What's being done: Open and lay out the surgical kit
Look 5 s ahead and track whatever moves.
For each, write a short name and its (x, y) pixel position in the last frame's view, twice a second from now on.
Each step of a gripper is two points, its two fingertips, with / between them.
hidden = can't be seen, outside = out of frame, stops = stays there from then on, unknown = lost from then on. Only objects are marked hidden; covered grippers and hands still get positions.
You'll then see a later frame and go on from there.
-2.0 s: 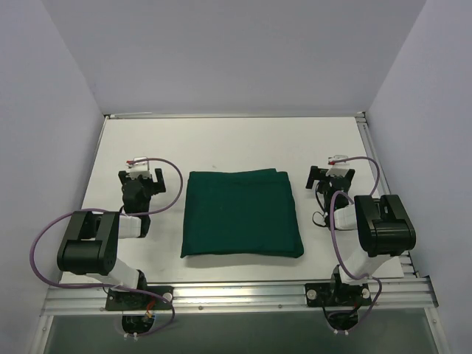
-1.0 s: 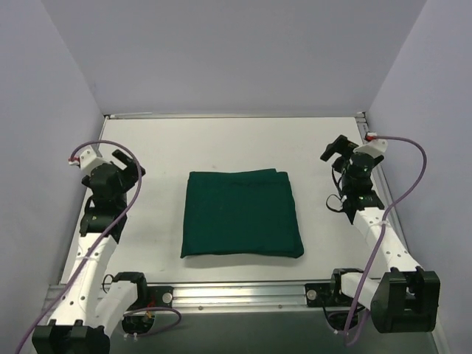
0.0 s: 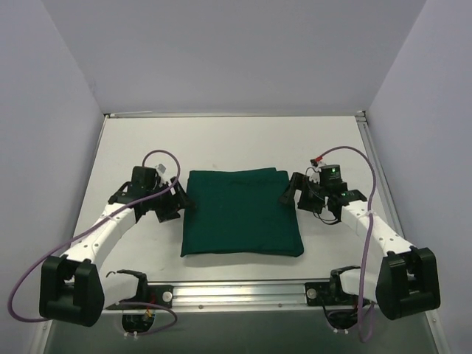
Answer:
dark green surgical drape: (241, 213) (241, 211) (241, 185) (239, 173) (238, 171) (238, 172) (238, 172) (237, 172) (237, 172) (237, 171) (230, 166)
left gripper: (176, 179)/(194, 206) (191, 203)/(195, 209) (193, 179)/(196, 183) (193, 168)/(188, 180) (195, 169)/(194, 181) (197, 173)/(208, 181) (199, 177)/(222, 180) (217, 183)/(237, 182) (242, 188)/(253, 185) (253, 189)/(258, 184) (178, 150)/(181, 146)
right gripper: (282, 201)/(296, 174) (282, 206)/(286, 201) (281, 181)/(284, 177) (270, 169)/(276, 150) (269, 174)/(279, 156) (272, 185)/(287, 176) (275, 195)/(295, 196) (276, 192)/(294, 196) (277, 182)/(290, 188) (275, 174)/(287, 180) (256, 154)/(279, 161)

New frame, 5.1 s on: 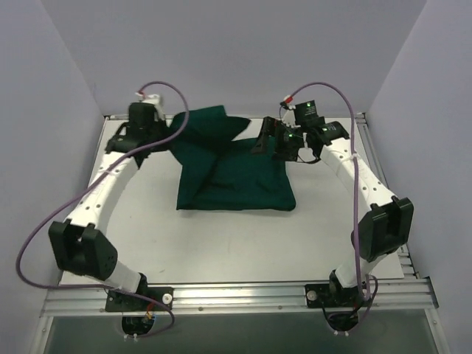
dark green surgical drape: (229, 165) (198, 173) (193, 174) (193, 174) (193, 174) (209, 171) (236, 174) (241, 176) stops
left gripper: (168, 145)/(171, 142) (116, 186)/(123, 178) (108, 203)/(125, 187) (108, 206)/(131, 188) (108, 206)/(133, 188) (111, 207)/(138, 188) (118, 201)/(145, 183) (127, 186)/(153, 168) (130, 181)/(156, 164) (128, 172)/(155, 157) (135, 167)/(161, 150)
right gripper: (254, 152)/(278, 159) (199, 190)/(227, 183) (191, 194)/(216, 186) (189, 196)/(207, 189) (193, 189)/(200, 186) (292, 155)/(295, 157) (328, 142)/(345, 152) (292, 131)/(314, 144) (277, 132)/(299, 145) (280, 139)/(288, 144) (284, 140)/(289, 142)

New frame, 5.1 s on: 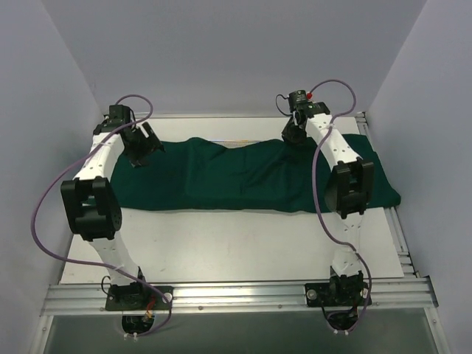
dark green surgical drape: (241, 174) (239, 175) (237, 177) (237, 177) (237, 177) (237, 181) (237, 195) (237, 202) stops
left gripper: (137, 166)/(163, 149) (157, 154)/(181, 139) (172, 146)/(193, 135) (177, 147)/(190, 140) (180, 146)/(184, 144) (164, 162)/(169, 159) (149, 221)/(156, 215) (130, 200)/(158, 186) (132, 185)/(156, 175) (126, 175)/(150, 163) (129, 175)/(153, 164)
right gripper: (285, 140)/(289, 142) (286, 155)/(290, 156) (287, 166)/(293, 167) (289, 168)/(295, 169) (289, 164)/(294, 165) (295, 175)/(304, 179) (306, 225)/(325, 236) (311, 176)/(335, 188) (314, 154)/(332, 160) (316, 156)/(331, 162) (323, 157)/(334, 162)

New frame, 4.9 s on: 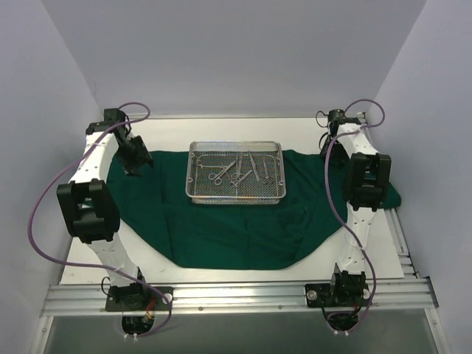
dark green surgical drape: (237, 203) (237, 203) (237, 203) (237, 203) (237, 203) (237, 203) (237, 203) (237, 203) (239, 203) (245, 207) (249, 209)
left gripper: (129, 175)/(153, 164) (129, 174)/(153, 164) (129, 175)/(153, 165) (131, 178)/(154, 169) (141, 177)/(160, 170) (147, 178)/(165, 171) (154, 178)/(160, 175) (154, 178)/(159, 176) (158, 170)/(162, 167) (165, 182)/(170, 178) (143, 187)/(147, 183)
right gripper: (322, 157)/(334, 162) (326, 158)/(334, 161) (329, 158)/(334, 160) (330, 155)/(335, 158) (333, 156)/(337, 158) (333, 156)/(338, 158) (333, 156)/(338, 159) (335, 156)/(339, 159) (375, 173)/(379, 175) (383, 218)/(389, 223) (352, 188)/(370, 212)

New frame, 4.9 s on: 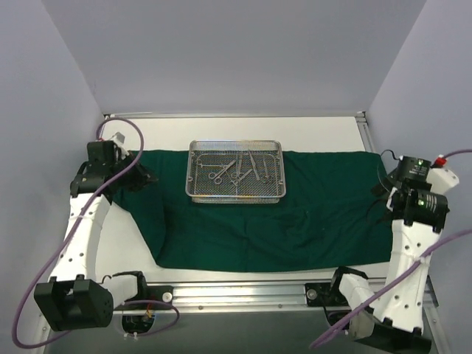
dark green surgical drape: (249, 209) (248, 209) (241, 212) (236, 215) (235, 215) (235, 215) (235, 215) (233, 213) (234, 203) (236, 190) (236, 189)
wire mesh tray of surgical instruments: (235, 172) (235, 172) (235, 172) (235, 172) (235, 172) (235, 172) (235, 172) (235, 170) (235, 162) (235, 153) (235, 153)
left gripper: (153, 182)/(158, 178) (104, 203)/(108, 198) (65, 233)/(72, 226) (17, 255)/(63, 231) (76, 206)/(112, 188) (120, 175)/(148, 164) (134, 177)/(161, 173) (139, 171)/(165, 167) (137, 163)/(160, 147) (139, 152)/(159, 133) (121, 148)/(145, 129)
right gripper: (372, 191)/(387, 219) (275, 177)/(307, 184) (248, 194)/(281, 195) (249, 193)/(282, 193) (270, 172)/(301, 174) (286, 160)/(315, 164) (293, 167)/(323, 168) (288, 156)/(317, 160) (284, 145)/(313, 151) (286, 135)/(313, 141) (298, 129)/(324, 137)

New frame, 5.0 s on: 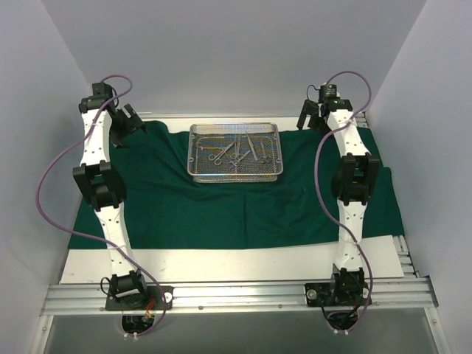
dark green surgical drape: (236, 189) (236, 189) (236, 188) (236, 187) (236, 187) (236, 187) (236, 187) (236, 193) (236, 201) (236, 204) (236, 205)
left gripper: (120, 148)/(145, 129) (130, 157)/(156, 148) (133, 162)/(160, 157) (130, 164)/(154, 156) (119, 159)/(144, 145) (120, 173)/(149, 158) (127, 183)/(158, 170) (129, 192)/(161, 179) (129, 197)/(161, 183) stops
right gripper: (299, 128)/(324, 137) (301, 137)/(328, 143) (293, 147)/(321, 153) (293, 143)/(321, 152) (297, 140)/(324, 149) (273, 176)/(304, 181) (254, 213)/(286, 213) (249, 241)/(284, 240) (234, 230)/(268, 229) (223, 234)/(255, 228) (246, 209)/(279, 208)

